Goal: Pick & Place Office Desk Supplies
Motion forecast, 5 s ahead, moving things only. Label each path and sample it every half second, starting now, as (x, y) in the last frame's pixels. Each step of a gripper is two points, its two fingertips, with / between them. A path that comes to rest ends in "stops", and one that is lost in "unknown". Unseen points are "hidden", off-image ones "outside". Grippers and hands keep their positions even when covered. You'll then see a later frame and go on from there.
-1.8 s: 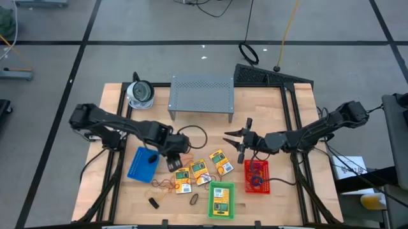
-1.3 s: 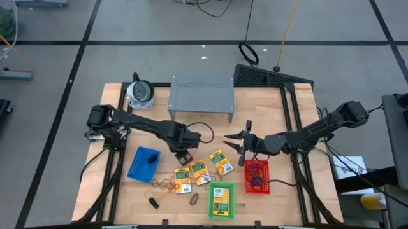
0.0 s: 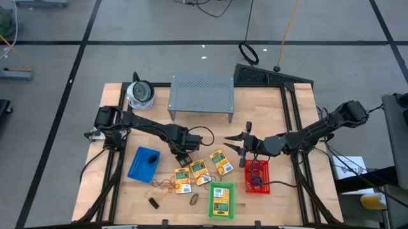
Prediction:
orange rubber band: (186, 156) (186, 156) (186, 156) (183, 157) (180, 159) hidden hidden hidden hidden hidden (147, 165)
robot's left gripper: (177, 152)/(180, 157) (177, 152)/(180, 157) (178, 154)/(179, 155) (180, 157)/(180, 158) (175, 151)/(175, 151) (146, 145)/(146, 145) (137, 153)/(137, 153) (138, 154)/(140, 156) (141, 156)/(145, 161) (148, 158)/(151, 163) (177, 159)/(177, 166)

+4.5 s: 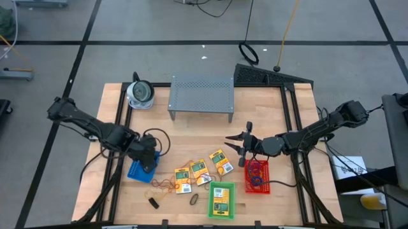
robot's left gripper: (148, 158)/(151, 163) (177, 159)/(177, 166) (184, 163)/(184, 171) (191, 174)/(192, 181) (191, 179)/(193, 186) (192, 178)/(194, 186) (192, 175)/(195, 185) (191, 175)/(194, 185) (191, 176)/(194, 186) (192, 179)/(192, 179) (195, 175)/(195, 175)
robot's right gripper: (225, 142)/(225, 138) (224, 142)/(225, 138) (223, 149)/(223, 145) stops

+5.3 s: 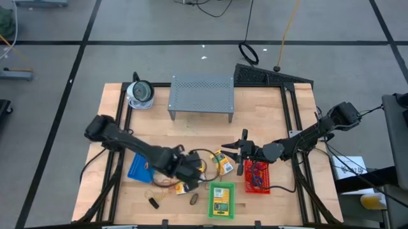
robot's left gripper: (193, 168)/(193, 168) (161, 155)/(161, 155) (143, 161)/(143, 161) (135, 159)/(135, 160) (135, 160)/(135, 160) (141, 159)/(141, 159) (140, 161)/(144, 164) (138, 161)/(143, 166) (155, 164)/(159, 168) (177, 176)/(179, 182) (188, 167)/(190, 173)

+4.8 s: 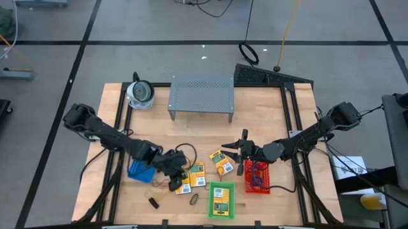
robot's left gripper: (186, 173)/(187, 179) (186, 163)/(187, 169) (181, 165)/(182, 170) (181, 163)/(183, 169) (181, 166)/(183, 171) (182, 166)/(184, 171) (183, 166)/(184, 171) (179, 171)/(180, 177) (176, 171)/(178, 176) (178, 172)/(180, 177) (180, 177)/(181, 180)

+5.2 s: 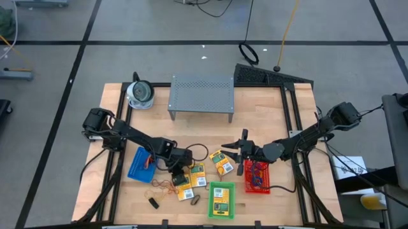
yellow supply packet: (184, 187) (189, 188) (195, 190) (207, 192) (219, 194) (223, 195) stops
robot's left gripper: (181, 179)/(182, 179) (182, 186)/(182, 186) (190, 179)/(190, 179) (205, 185)/(205, 185) (221, 186)/(221, 186) (222, 188)/(222, 188) (222, 185)/(222, 187) (224, 188)/(223, 192) (219, 171)/(218, 177) (206, 167)/(206, 171) (201, 161)/(201, 165)
robot's right gripper: (221, 150)/(221, 146) (221, 150)/(221, 146) (221, 149)/(221, 145) (241, 143)/(242, 139) (263, 142)/(263, 138) (264, 146)/(264, 141) (264, 146)/(264, 141) (261, 149)/(261, 144) (259, 151)/(259, 146) (256, 155)/(256, 150) (256, 155)/(256, 150)

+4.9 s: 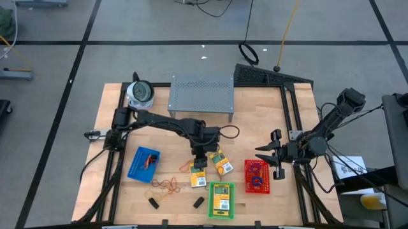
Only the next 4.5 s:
yellow supply packet: (198, 175) (198, 175) (198, 176) (198, 178) (203, 176) (214, 190) (217, 193) (218, 196) (220, 197) (222, 198)
robot's left gripper: (202, 162)/(202, 166) (197, 161)/(198, 165) (196, 166)/(197, 169) (197, 170)/(197, 170) (202, 167)/(202, 167) (211, 182)/(211, 182) (216, 185)/(216, 185) (217, 191)/(217, 191) (220, 193)/(220, 193) (222, 194)/(222, 197)

